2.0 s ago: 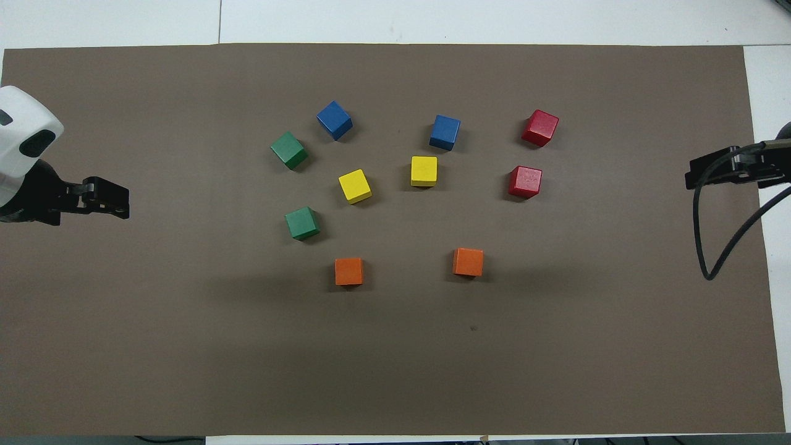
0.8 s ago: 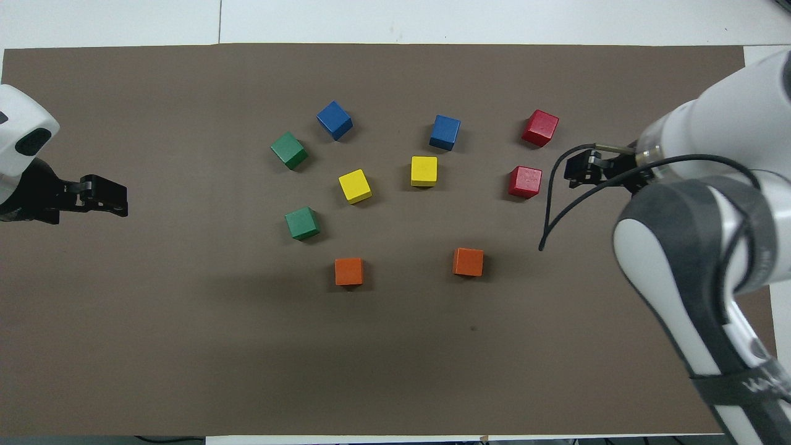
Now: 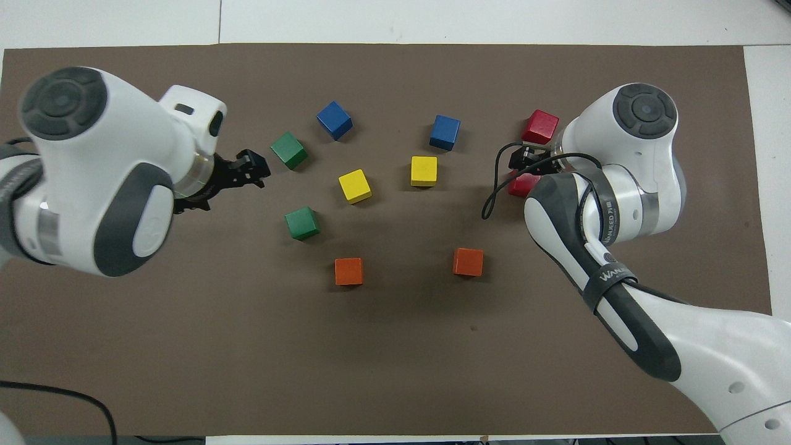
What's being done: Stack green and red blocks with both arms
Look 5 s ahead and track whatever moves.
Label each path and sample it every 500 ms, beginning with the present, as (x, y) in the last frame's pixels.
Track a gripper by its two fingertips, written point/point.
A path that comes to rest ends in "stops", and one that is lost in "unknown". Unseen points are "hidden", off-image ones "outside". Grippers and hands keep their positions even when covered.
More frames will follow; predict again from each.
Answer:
green block: (302, 224) (302, 224) (301, 224) (301, 226) (265, 215) (176, 200) (147, 193) (156, 193) stops
red block: (525, 182) (525, 182) (525, 182) (525, 182) (525, 182) (579, 178) (613, 178) (614, 180) hidden hidden (609, 178)
robot's left gripper: (256, 180)/(206, 202) (306, 199)/(265, 216) (315, 206)/(275, 222) (321, 214)/(286, 230) (277, 211)/(253, 220) (157, 195)/(130, 200) (163, 192)/(138, 195) (169, 194)/(139, 196) (189, 151)/(144, 165) (274, 131)/(238, 157) (286, 124)/(252, 152)
robot's right gripper: (566, 184)/(522, 171) (550, 183)/(508, 172) (543, 188)/(501, 178) (541, 185)/(506, 178) (536, 185)/(512, 179) (590, 179)/(565, 176) (629, 177)/(604, 176) (628, 178)/(603, 177) (621, 157)/(574, 150) (588, 141)/(543, 131) (571, 126)/(528, 114)

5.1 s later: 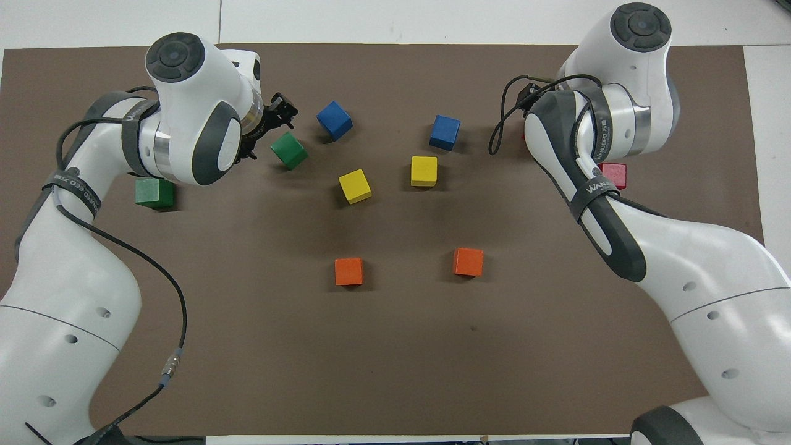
green block: (289, 151) (289, 151) (290, 152) (244, 167) (125, 189) (137, 194) stops
red block: hidden hidden hidden hidden hidden (595, 147) (616, 168) stops
robot's left gripper: (289, 124)/(256, 153) (303, 132)/(271, 159) (301, 136)/(274, 160) (251, 149)/(227, 160) (141, 183)/(113, 188) (153, 189)/(127, 190) (153, 184)/(127, 186) (149, 185)/(124, 187) (152, 183)/(126, 185) (153, 183)/(125, 186) (150, 184)/(103, 188)
robot's right gripper: (571, 124)/(528, 112) (566, 122)/(525, 109) (562, 123)/(521, 109) (554, 133)/(523, 122) (558, 134)/(534, 128) (613, 143)/(584, 143) (624, 160)/(597, 163) (631, 168)/(605, 167) (627, 168)/(601, 167) (627, 167)/(601, 165) (637, 168)/(595, 164)

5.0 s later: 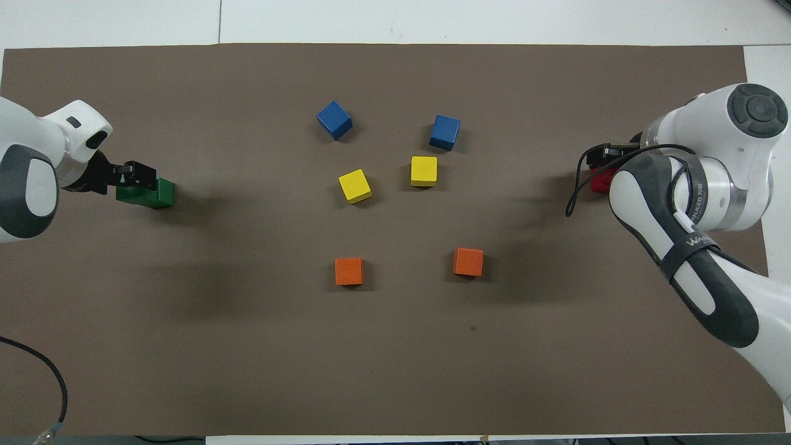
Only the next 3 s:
robot's left gripper: (150, 184)/(104, 188) (105, 184)/(50, 192) (100, 187)/(42, 196) (88, 206)/(25, 215) (95, 215)/(32, 223) stops
robot's right gripper: (637, 168)/(595, 164) (644, 162)/(598, 158) (700, 151)/(642, 146) (749, 179)/(682, 180) (760, 185)/(690, 187) stops

